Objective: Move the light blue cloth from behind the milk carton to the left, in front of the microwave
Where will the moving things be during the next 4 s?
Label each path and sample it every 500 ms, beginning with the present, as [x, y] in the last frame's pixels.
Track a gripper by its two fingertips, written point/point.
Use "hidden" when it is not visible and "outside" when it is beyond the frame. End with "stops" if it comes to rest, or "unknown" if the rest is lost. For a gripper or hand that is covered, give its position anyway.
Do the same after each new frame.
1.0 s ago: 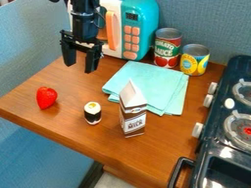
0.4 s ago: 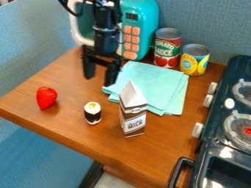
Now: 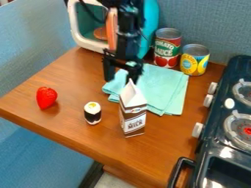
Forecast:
light blue cloth: [148, 87] [147, 88] [147, 88] [129, 82] [111, 75] [99, 73] [92, 73] [90, 73] [87, 73]
black robot gripper: [109, 81]/[129, 88] [117, 88]/[137, 94] [125, 94]/[146, 101] [107, 87]/[128, 94] [89, 81]/[110, 88] [77, 77]/[97, 85] [70, 75]/[89, 82] [64, 71]/[85, 79] [59, 67]/[80, 75]

